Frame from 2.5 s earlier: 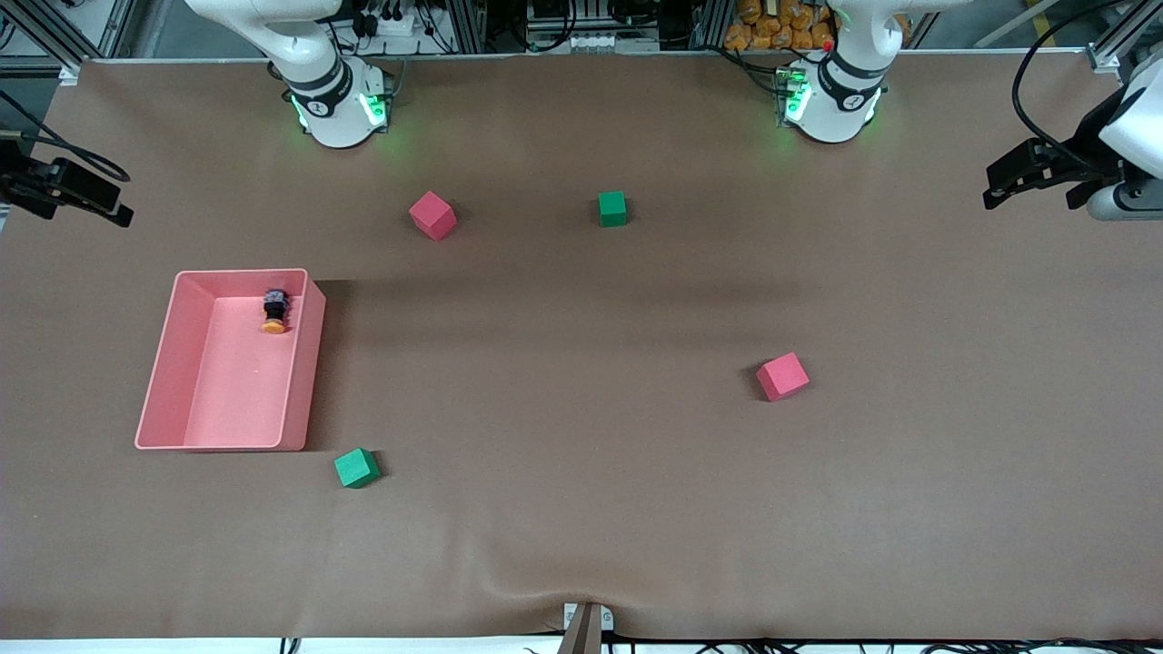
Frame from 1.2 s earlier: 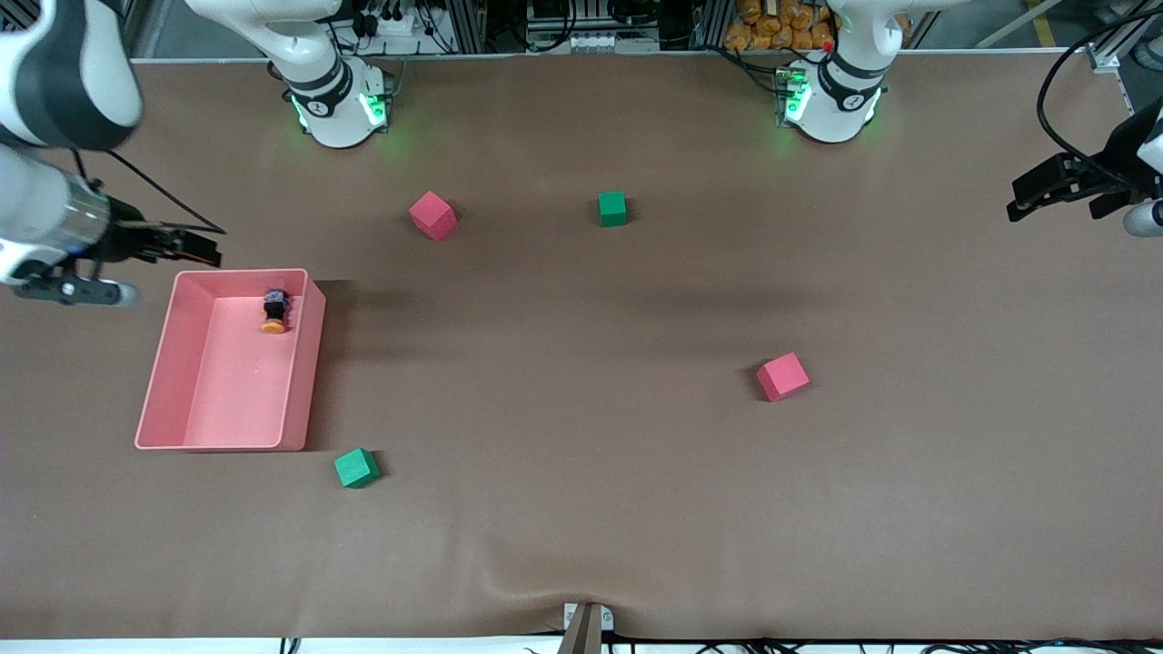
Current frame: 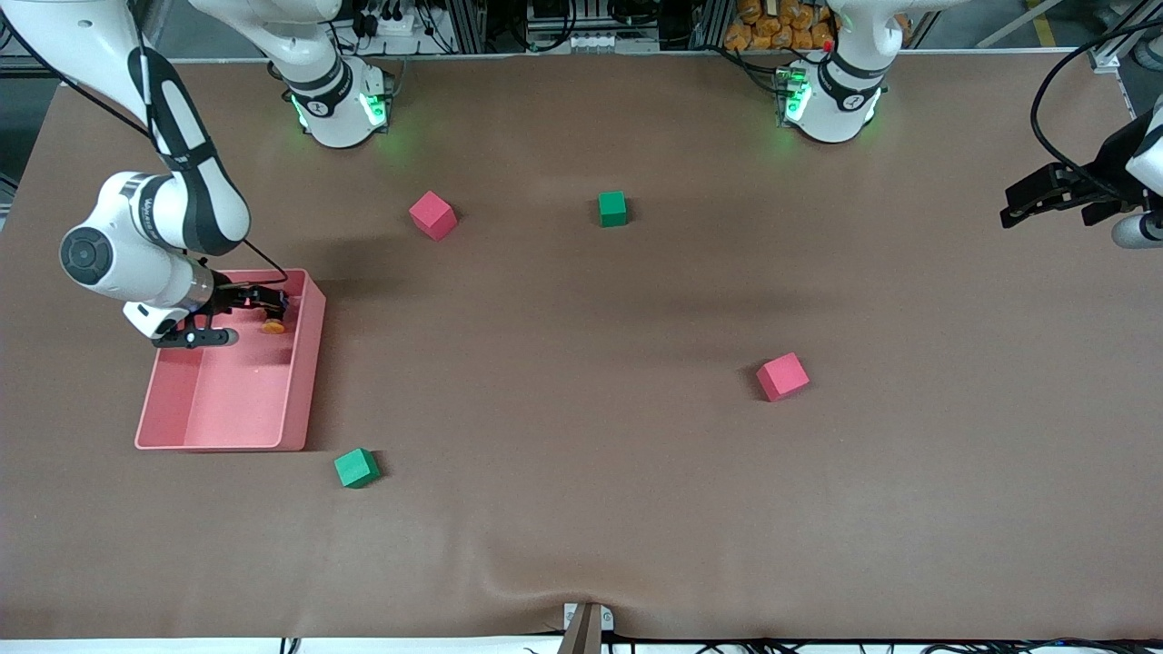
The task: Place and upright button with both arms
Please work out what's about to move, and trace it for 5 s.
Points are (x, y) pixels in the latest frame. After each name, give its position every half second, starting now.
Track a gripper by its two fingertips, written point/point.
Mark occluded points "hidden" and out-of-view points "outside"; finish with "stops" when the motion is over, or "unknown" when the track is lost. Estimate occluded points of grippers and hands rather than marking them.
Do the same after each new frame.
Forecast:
black push button with orange cap: (274, 311) (274, 311) (274, 311) (274, 311) (262, 319) (235, 335) (296, 341) (433, 338) (578, 333) (601, 344) (600, 352)
robot's left gripper: (1006, 222)/(1081, 219) (1006, 220)/(1081, 216) (1007, 220)/(1082, 216) (1007, 220)/(1082, 216) (1008, 220)/(1083, 216) (1008, 220)/(1084, 216) (1009, 220)/(1085, 216) (1010, 220)/(1086, 216) (1011, 221)/(1087, 217) (1002, 230)/(1076, 226) (945, 259)/(1011, 255)
robot's right gripper: (230, 308)/(275, 305) (243, 313)/(287, 310) (258, 310)/(293, 307) (268, 309)/(288, 307) (255, 321)/(276, 319) (226, 337)/(249, 333) (265, 351)/(291, 341) (418, 348)/(440, 335) (564, 335)/(587, 328) (590, 344)/(613, 342) (576, 350)/(618, 346)

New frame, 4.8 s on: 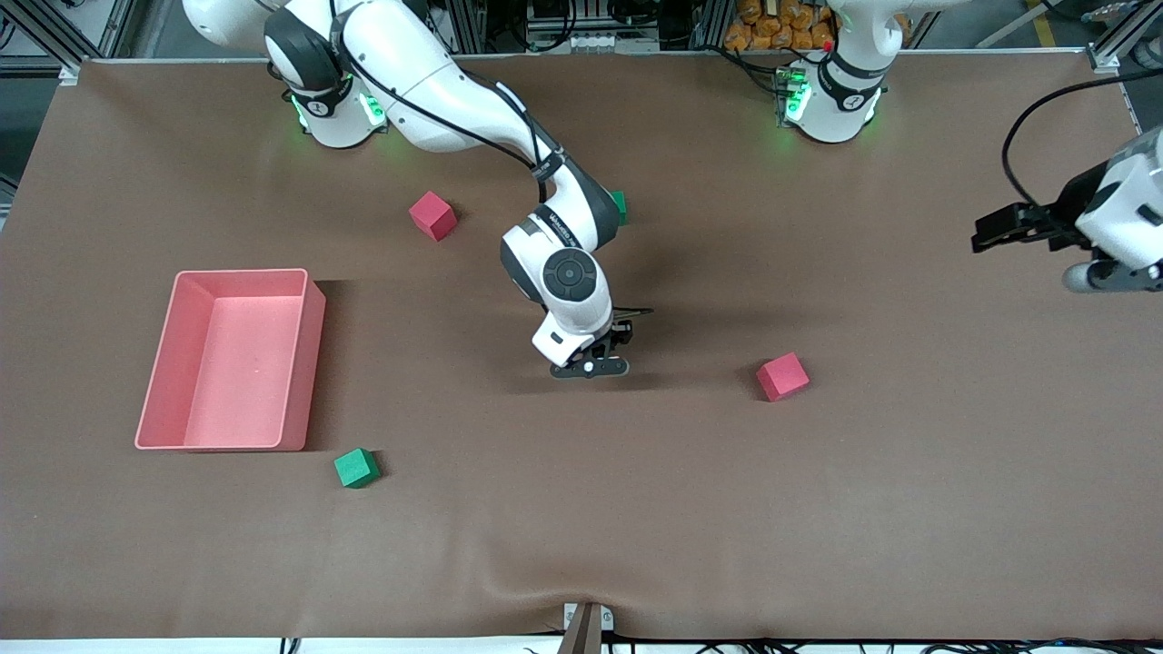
robot's left gripper: (974, 247)/(1045, 244) (893, 276)/(954, 270) (809, 274)/(866, 260) (786, 278)/(838, 263) (756, 279)/(808, 266) (707, 274)/(757, 265) (671, 279)/(719, 270) (653, 292)/(698, 279) (625, 295)/(667, 282) (600, 312)/(643, 301) (596, 325)/(640, 316)
robot's right gripper: (582, 347)/(611, 345) (555, 368)/(604, 367) (467, 379)/(523, 377) (327, 348)/(388, 338) (165, 314)/(229, 296) (96, 247)/(162, 235) (90, 218)/(155, 216) (69, 215)/(142, 213) (56, 226)/(131, 224) stops

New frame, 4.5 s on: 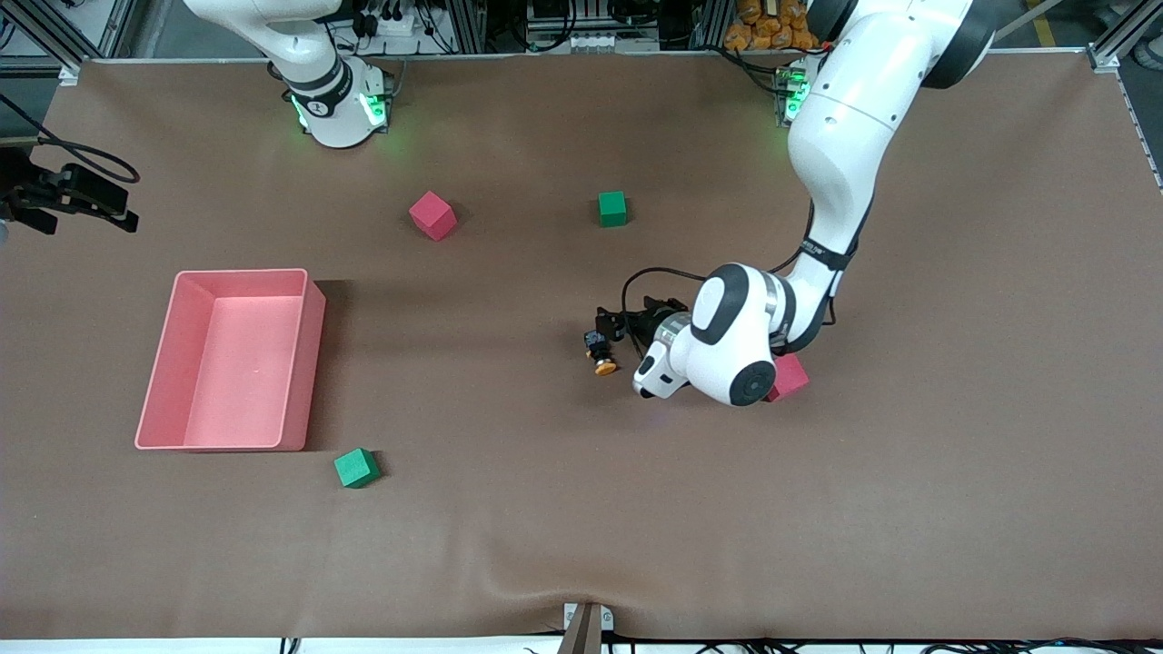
black push button with orange cap: (600, 352) (600, 352) (600, 352) (600, 352) (600, 352) (601, 352) (607, 366) hidden hidden hidden (569, 371)
robot's left gripper: (600, 313)/(643, 302) (596, 326)/(639, 317) (587, 347)/(629, 332) (579, 347)/(620, 330) (581, 346)/(614, 332) (586, 343)/(604, 335) (593, 359)/(612, 351) (586, 362)/(605, 353) (565, 369)/(585, 360) (560, 372)/(580, 363) (554, 372)/(572, 361)

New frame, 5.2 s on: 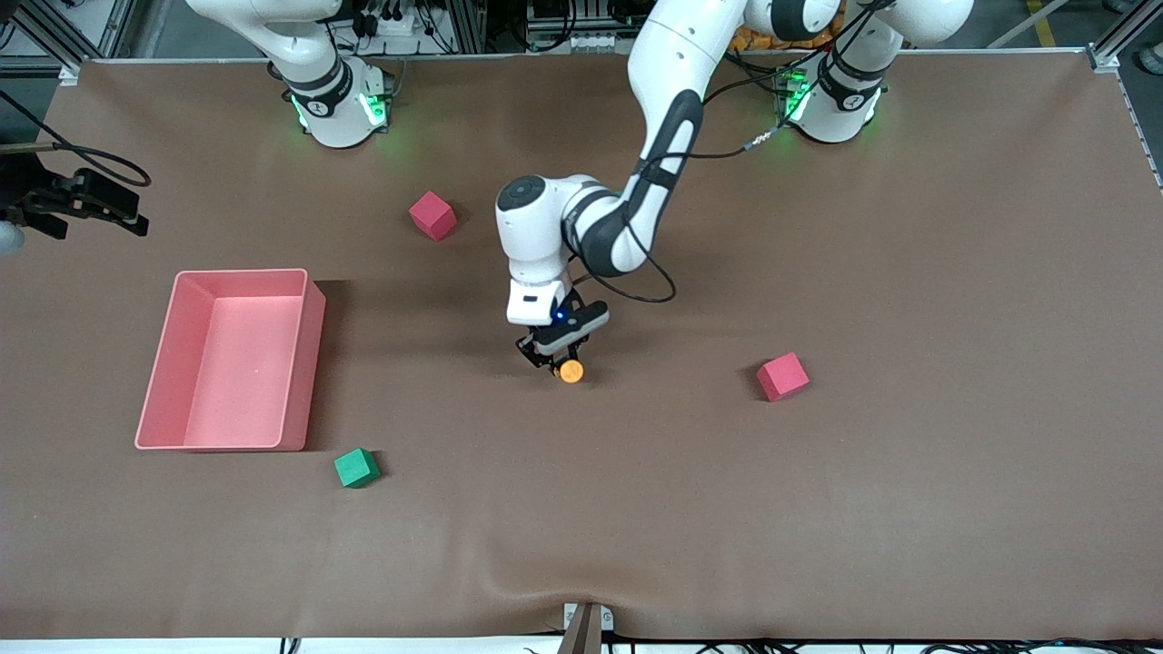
robot's left gripper: (553, 371)/(572, 361) (556, 376)/(575, 367) (559, 384)/(578, 376) (562, 386)/(581, 379) (554, 381)/(581, 371) (521, 360)/(564, 343) (514, 329)/(559, 304) (597, 337)/(649, 302) (741, 351)/(796, 312) (842, 307)/(909, 277) (943, 272)/(1018, 254)

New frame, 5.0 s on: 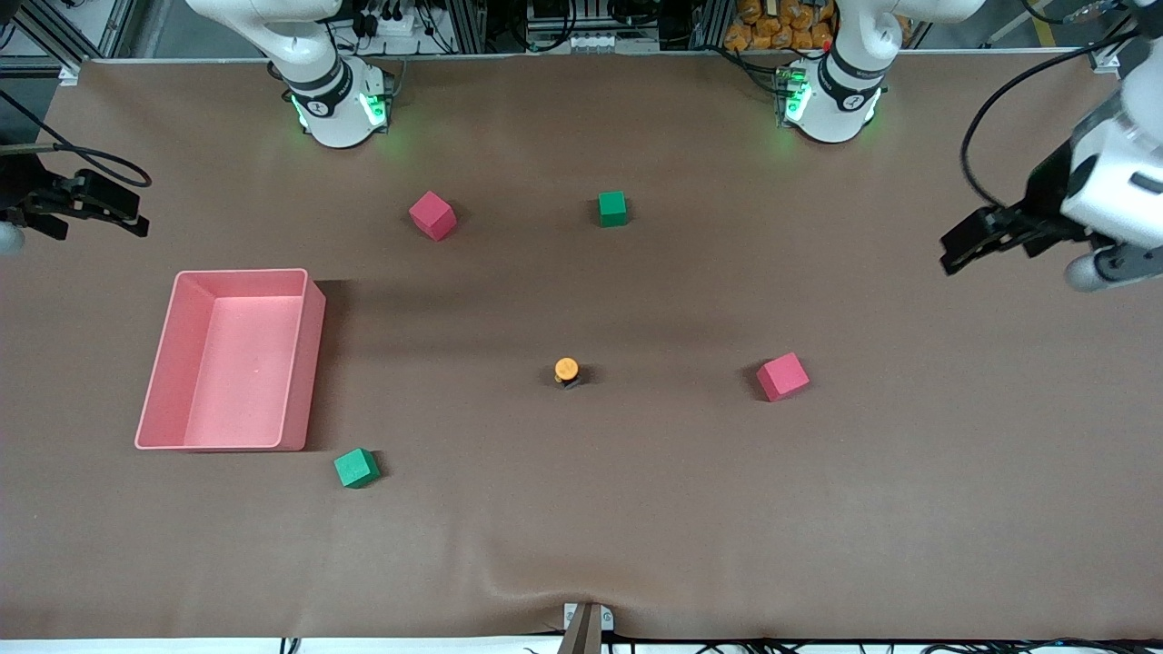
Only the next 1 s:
robot's left gripper: (948, 267)/(1023, 250) (979, 216)/(1059, 213) (965, 187)/(1042, 189)

